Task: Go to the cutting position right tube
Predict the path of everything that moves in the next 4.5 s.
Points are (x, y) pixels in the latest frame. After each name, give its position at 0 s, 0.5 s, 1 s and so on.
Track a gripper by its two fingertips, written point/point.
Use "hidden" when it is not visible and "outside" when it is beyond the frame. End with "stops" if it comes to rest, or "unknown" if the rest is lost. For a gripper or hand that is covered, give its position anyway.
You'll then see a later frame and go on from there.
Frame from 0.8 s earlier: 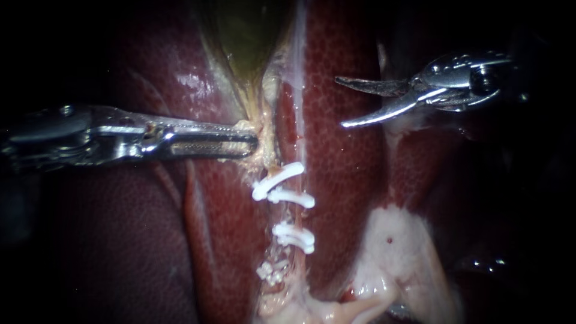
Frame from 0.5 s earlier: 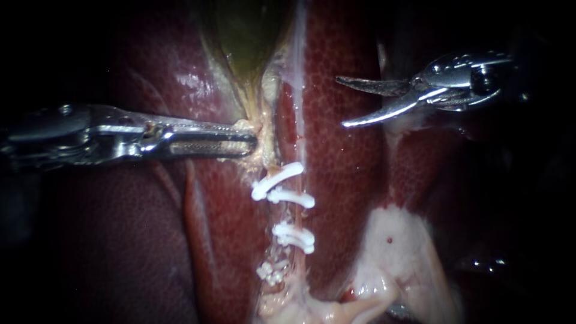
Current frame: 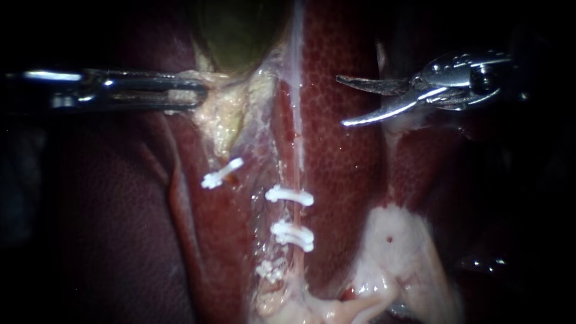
thin pink tube with white clips: (295, 212) (295, 212) (295, 212) (295, 212) (295, 212) (295, 212) (294, 212) (288, 213) (282, 214) (280, 214)
left gripper: (207, 89)/(205, 98) (199, 85)/(198, 94) (192, 81)/(191, 90) (188, 79)/(187, 88) (189, 80)/(188, 89) (190, 81)/(189, 90) stops
right gripper: (337, 78)/(343, 123) (333, 102)/(337, 145) (329, 125)/(332, 168) (323, 156)/(325, 196) (313, 186)/(315, 223) (303, 202)/(300, 237) (291, 210)/(291, 244) (272, 212)/(277, 245) (256, 213)/(264, 246) (249, 214)/(258, 247)

